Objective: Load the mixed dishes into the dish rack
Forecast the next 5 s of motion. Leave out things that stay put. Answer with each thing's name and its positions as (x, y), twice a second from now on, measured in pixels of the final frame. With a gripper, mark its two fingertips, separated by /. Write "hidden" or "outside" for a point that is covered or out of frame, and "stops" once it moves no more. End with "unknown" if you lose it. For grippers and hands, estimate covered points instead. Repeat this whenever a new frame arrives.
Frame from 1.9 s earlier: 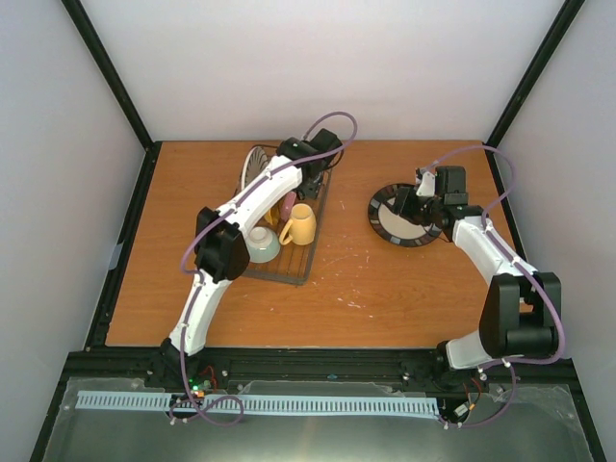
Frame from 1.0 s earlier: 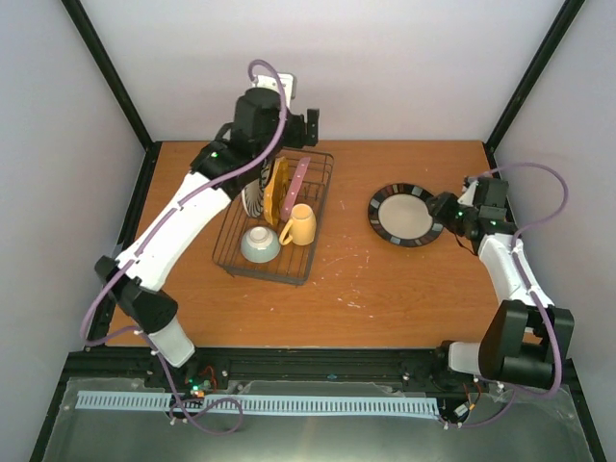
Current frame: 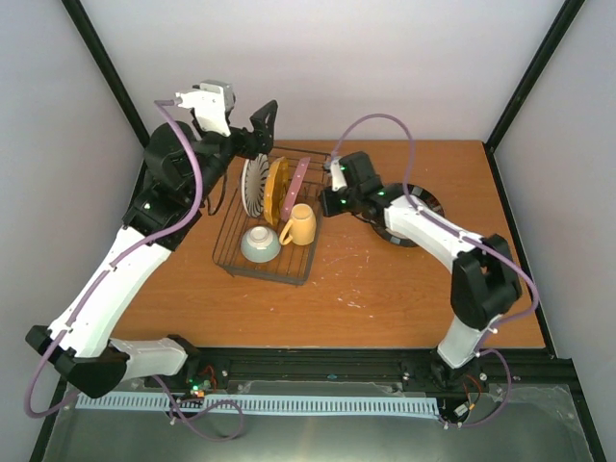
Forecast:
yellow mug: (299, 225) (299, 225) (298, 228) (294, 235) (284, 244) stops
robot's left gripper: (236, 96)/(277, 104) (231, 107)/(271, 115) (229, 114)/(269, 121) (231, 119)/(269, 126) (231, 123)/(268, 129) (230, 126)/(267, 132) (235, 128)/(272, 135) (265, 134)/(298, 145) (272, 137)/(304, 149) stops
robot's right gripper: (320, 198)/(321, 198) (313, 187)/(313, 186) (307, 202)/(308, 202) (300, 213)/(300, 213) (298, 235)/(299, 235) (293, 246)/(294, 245) (325, 213)/(337, 207) (425, 213)/(442, 221) (425, 232)/(440, 243) (422, 234)/(435, 245) (426, 227)/(428, 230)

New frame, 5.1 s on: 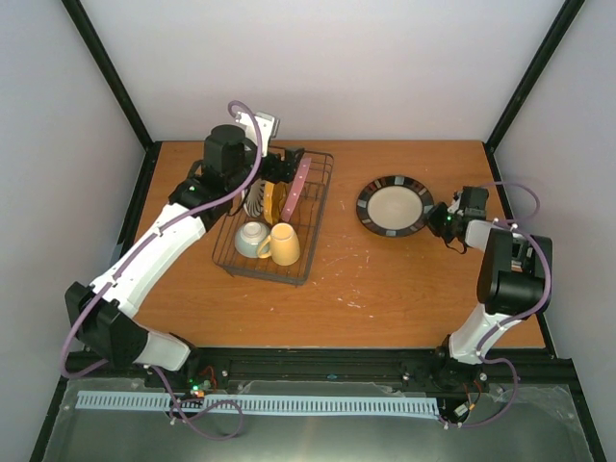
cream plate with dark striped rim: (395, 206) (396, 214) (386, 209) (384, 200) (383, 191) (383, 183) (378, 179) (343, 159) (321, 156) (320, 169) (305, 170)
robot's left gripper: (270, 139)/(302, 151) (291, 148)/(319, 161) (314, 165)/(337, 176) (326, 168)/(348, 176) (333, 174)/(356, 181) (351, 177)/(360, 180) (356, 170)/(357, 170) (311, 145)/(313, 146) (305, 151)/(308, 152) (305, 153)/(307, 154) (289, 149)/(292, 150)
robot's right gripper: (424, 220)/(425, 221) (424, 219)/(425, 220) (417, 217)/(418, 218) (417, 209)/(417, 210) (418, 203)/(418, 204) (419, 196)/(419, 197) (416, 194)/(418, 198) (423, 184)/(433, 196) (423, 188)/(434, 200) stops

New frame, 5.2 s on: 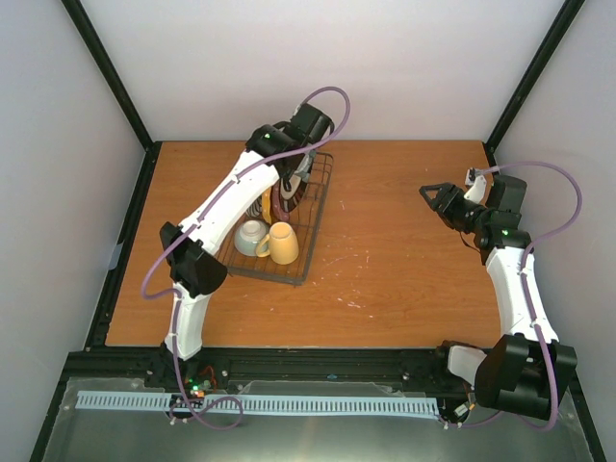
cream plate with dark striped rim: (297, 173) (297, 177) (300, 183) (304, 188) (306, 192) stops
robot's left gripper: (284, 152)/(286, 153) (284, 156)/(286, 158) (288, 161)/(291, 162) (293, 167)/(295, 169) (296, 171)/(302, 173) (295, 169)/(308, 175) (296, 162)/(318, 172) (271, 126)/(315, 134) (199, 131)/(248, 139) (199, 193)/(243, 198) (226, 178)/(268, 186)
robot's right gripper: (422, 189)/(432, 200) (422, 189)/(432, 200) (422, 190)/(432, 201) (421, 192)/(431, 202) (420, 193)/(431, 204) (420, 193)/(431, 204) (420, 193)/(431, 204) (422, 193)/(434, 204) (427, 194)/(442, 203) (435, 207)/(451, 217) (453, 200)/(468, 212)

